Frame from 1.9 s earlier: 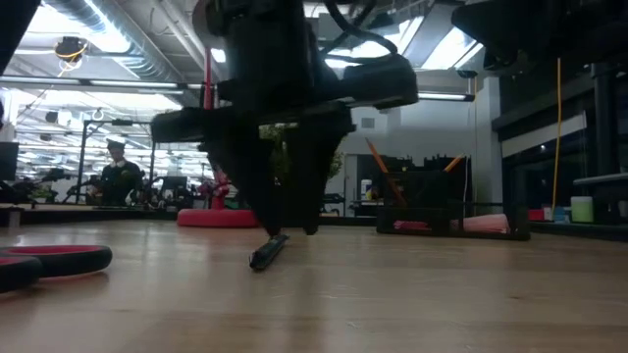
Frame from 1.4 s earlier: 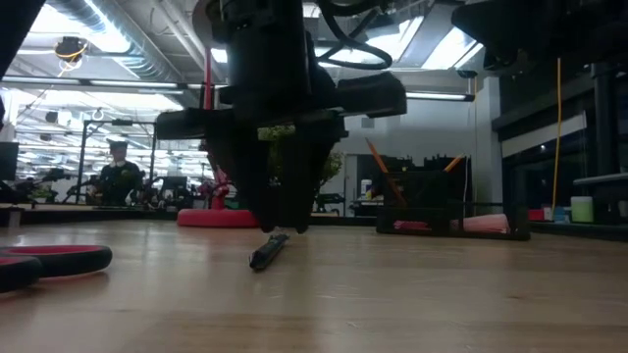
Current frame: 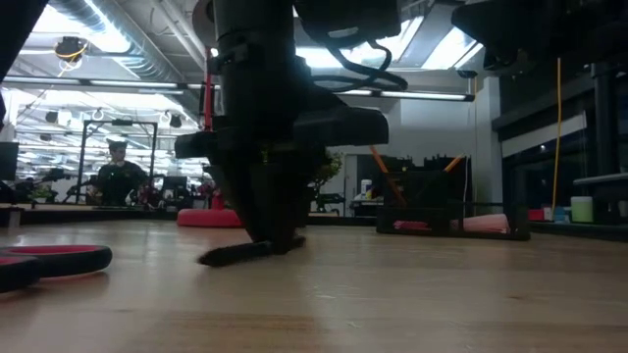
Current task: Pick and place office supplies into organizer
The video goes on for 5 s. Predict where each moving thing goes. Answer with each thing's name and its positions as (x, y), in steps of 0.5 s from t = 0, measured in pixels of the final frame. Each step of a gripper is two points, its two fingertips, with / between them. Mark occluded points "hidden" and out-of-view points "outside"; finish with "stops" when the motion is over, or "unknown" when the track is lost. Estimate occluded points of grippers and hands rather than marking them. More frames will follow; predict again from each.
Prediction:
black pen: (251, 252) (252, 234) (271, 156) (319, 61) (363, 71) (397, 78) (390, 73) (389, 72) (400, 58) (411, 47) (412, 46)
robot's left gripper: (258, 252)/(271, 255) (268, 249)/(273, 251) (298, 147)/(302, 148) (327, 52)/(330, 52) (367, 53)/(370, 53) (405, 72)/(407, 71) (397, 60)/(399, 59) (389, 65)/(391, 64) (402, 45)/(403, 43) (415, 28)/(415, 26) (411, 34)/(412, 32)
robot's right gripper: (454, 25)/(451, 27) (453, 25)/(451, 27) (453, 24)/(451, 26) (455, 17)/(452, 19) (456, 21)/(453, 23) (477, 22)/(473, 24) (477, 25)/(474, 28) (464, 35)/(461, 37) (433, 49)/(433, 50) (415, 10)/(417, 16) (413, 4)/(420, 14)

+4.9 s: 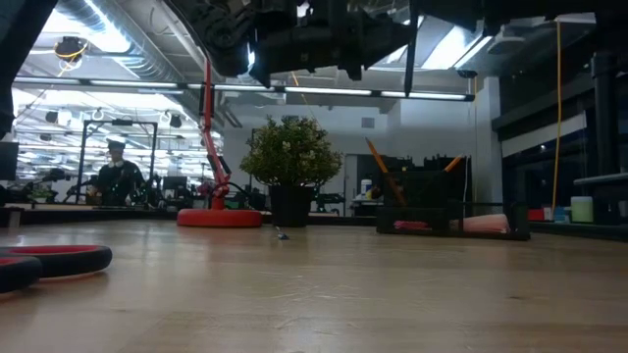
black pen: (412, 46) (414, 46) (415, 46) (416, 51) (416, 73) (417, 95) (416, 115) (410, 137) (406, 153) (405, 159) hidden
robot's left gripper: (414, 31)/(414, 29) (414, 29)/(415, 27) (419, 25)/(419, 23) (419, 30)/(419, 27) (398, 46)/(398, 41) (368, 29)/(368, 29) (355, 32)/(355, 32) stops
robot's right gripper: (410, 3)/(415, 12) (415, 17)/(424, 24) (408, 12)/(414, 20) (409, 11)/(410, 13) (417, 22)/(418, 23) (410, 77)/(411, 78) (409, 95)/(410, 95) (400, 115)/(401, 115) (394, 134)/(396, 135) (396, 140)/(400, 141) (392, 140)/(397, 140)

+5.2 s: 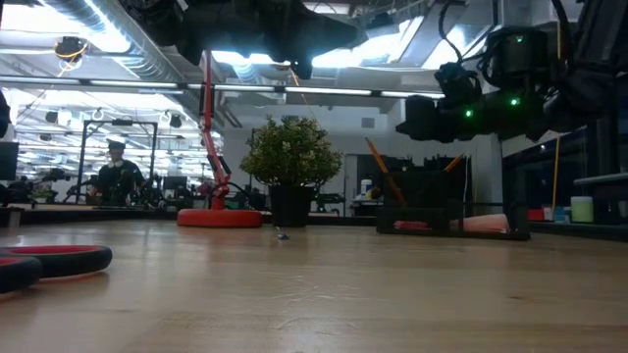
red and black scissors: (39, 267) (39, 267) (39, 267) (39, 267) (39, 267) (39, 267) (39, 267) (39, 267) (39, 267) (40, 251) (42, 225)
robot's left gripper: (354, 33)/(354, 33) (355, 42)/(355, 42) (359, 13)/(359, 13) outside outside outside (141, 39)/(110, 19) (127, 157)/(85, 155) (105, 236)/(57, 247) (122, 259)/(76, 272) (89, 285)/(42, 297)
robot's right gripper: (393, 132)/(398, 132) (395, 75)/(398, 76) (419, 41)/(419, 41) (446, 18)/(444, 21) outside/(435, 1) outside outside outside/(362, 5) stops

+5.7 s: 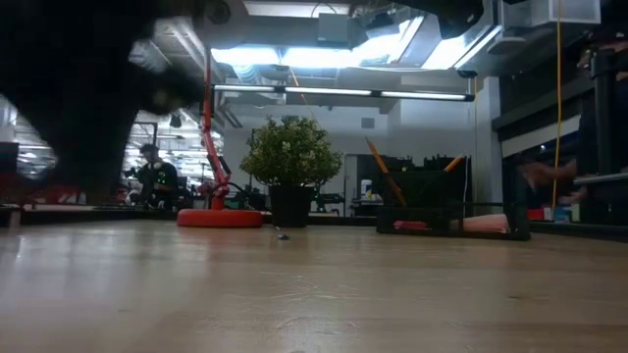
red and black scissors: (44, 188) (126, 39) (185, 24) hidden hidden (301, 35) (309, 37) (319, 39) (333, 36) (372, 57) (409, 90)
robot's left gripper: (108, 199)/(103, 199) outside outside outside outside outside outside outside outside outside outside
robot's right gripper: outside/(362, 4) outside outside outside outside outside outside outside outside (379, 32)/(381, 34) (417, 57)/(419, 58)

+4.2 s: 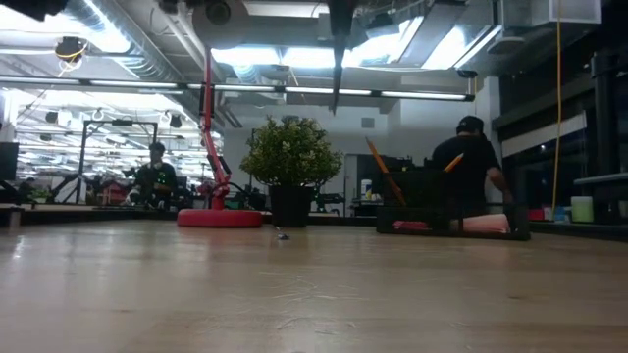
red and black scissors: (341, 33) (394, 73) (419, 102) (419, 130) (425, 151) (423, 160) (422, 165) stops
robot's left gripper: outside outside (252, 2)/(252, 2) (253, 13)/(253, 13) (253, 13)/(253, 13) (252, 20)/(252, 20) (251, 27)/(251, 27) (245, 69)/(245, 69) (250, 145)/(251, 144) (268, 215)/(271, 218) (266, 234)/(271, 237)
robot's right gripper: outside (400, 44)/(402, 45) (421, 74)/(423, 74) (420, 108)/(422, 108) (425, 125)/(429, 126) (419, 100)/(427, 102) (395, 20)/(401, 23) (400, 24)/(400, 24) (389, 62)/(389, 62) (393, 34)/(392, 34) (393, 35)/(393, 36)

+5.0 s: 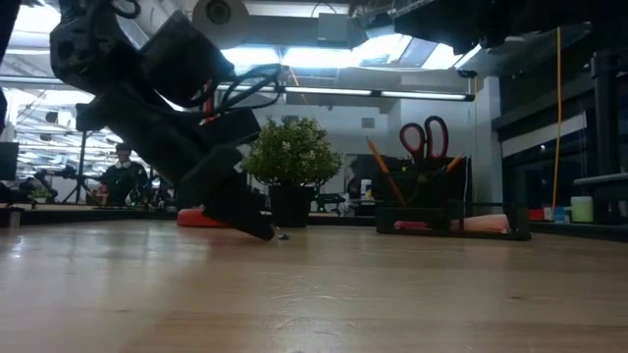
robot's left gripper: (266, 234)/(271, 237) (268, 233)/(275, 236) (268, 231)/(275, 233) (277, 241)/(285, 245) (279, 243)/(287, 248) (272, 249)/(279, 255) (271, 253)/(275, 258) (273, 254)/(274, 256) (277, 208)/(278, 210) (290, 160)/(291, 161) (312, 113)/(312, 116)
robot's right gripper: (393, 35)/(393, 36) (393, 38)/(393, 38) (393, 38)/(393, 38) (393, 38)/(393, 38) (393, 38)/(393, 38) (393, 39)/(393, 39) (393, 39)/(393, 40) (393, 39)/(393, 40) (393, 40)/(393, 40) (393, 39)/(393, 40) (386, 46)/(386, 47)

